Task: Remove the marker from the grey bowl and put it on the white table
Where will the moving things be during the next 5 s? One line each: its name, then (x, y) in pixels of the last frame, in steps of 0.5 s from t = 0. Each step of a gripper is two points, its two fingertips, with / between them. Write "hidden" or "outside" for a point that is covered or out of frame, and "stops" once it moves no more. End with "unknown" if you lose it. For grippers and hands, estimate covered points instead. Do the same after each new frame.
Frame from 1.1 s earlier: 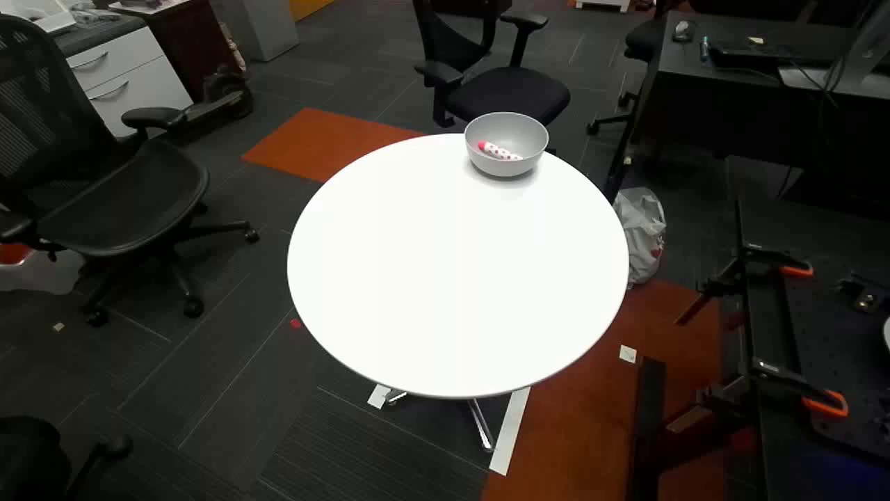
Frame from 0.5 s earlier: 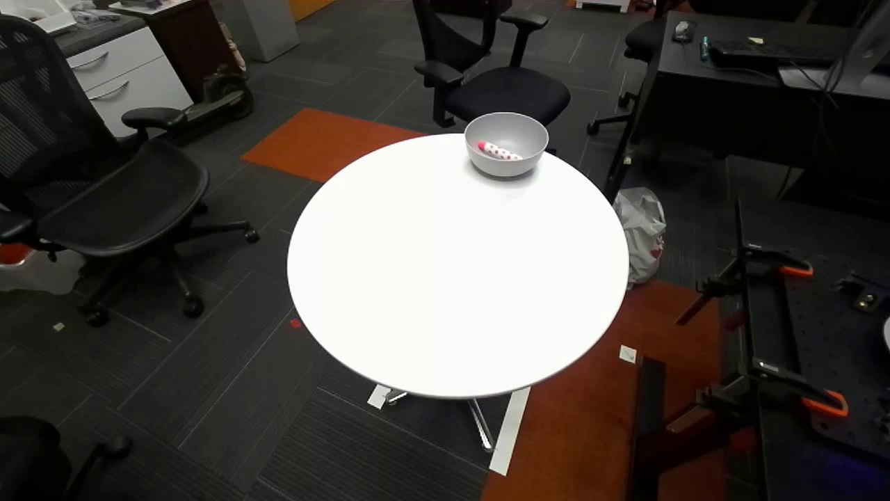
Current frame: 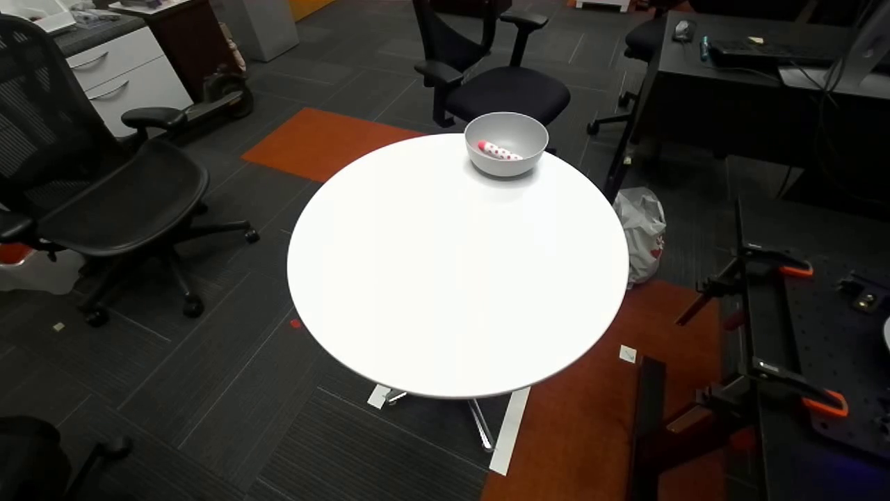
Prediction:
white dotted marker with red cap: (499, 152) (499, 152) (499, 152) (499, 152) (499, 152) (499, 152) (499, 152) (499, 149) (489, 111) (488, 99) (490, 145)
gripper: outside/(659, 1) (577, 18)/(559, 50) (535, 66)/(512, 92) (519, 92)/(495, 114) (513, 113)/(489, 134) (512, 128)/(489, 149) (507, 144)/(491, 159) (499, 149)/(494, 154) (489, 117)/(484, 122) (471, 79)/(466, 86) (480, 132)/(476, 140)

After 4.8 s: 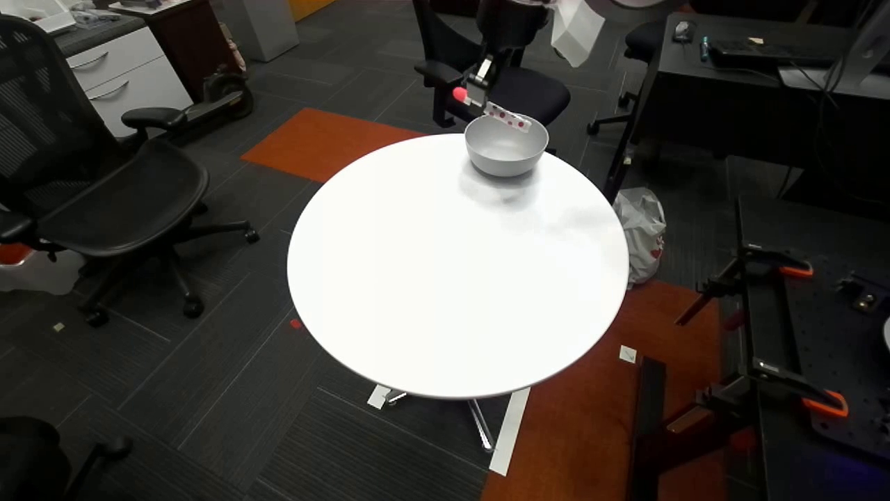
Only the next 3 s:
white dotted marker with red cap: (492, 110) (486, 197) (481, 258) (478, 270) (472, 277) (469, 283) (470, 288)
gripper: (479, 102)/(474, 109) (469, 190)/(467, 200) (463, 255)/(465, 266) (462, 268)/(464, 278) (450, 251)/(453, 277) (435, 179)/(442, 228) (441, 155)/(449, 206)

